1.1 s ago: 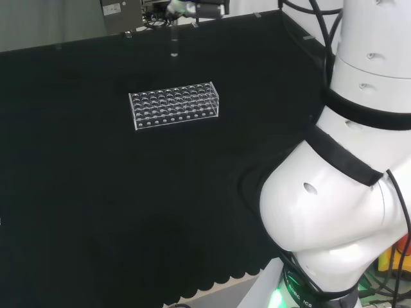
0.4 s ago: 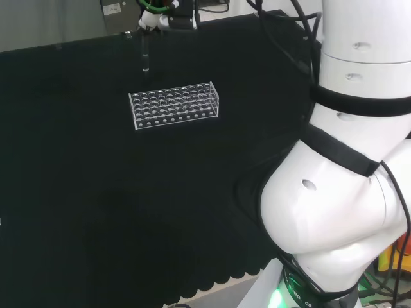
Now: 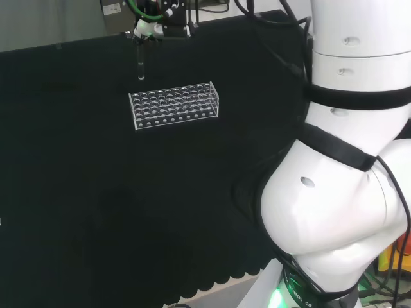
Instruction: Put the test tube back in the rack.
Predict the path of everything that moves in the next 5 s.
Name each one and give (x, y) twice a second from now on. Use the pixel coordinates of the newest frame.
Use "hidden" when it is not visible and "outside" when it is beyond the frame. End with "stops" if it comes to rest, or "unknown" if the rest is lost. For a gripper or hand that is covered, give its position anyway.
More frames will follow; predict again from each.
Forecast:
clear test tube: (141, 59) (138, 65) (140, 68) (142, 71) (143, 75) (143, 81) (143, 85) (143, 88) (144, 92) (144, 98) (144, 99)
robot's hand: (138, 37) (135, 44) (138, 49) (139, 50) (138, 55) (139, 61) (139, 65) (139, 68) (141, 71) (141, 79) (139, 81)

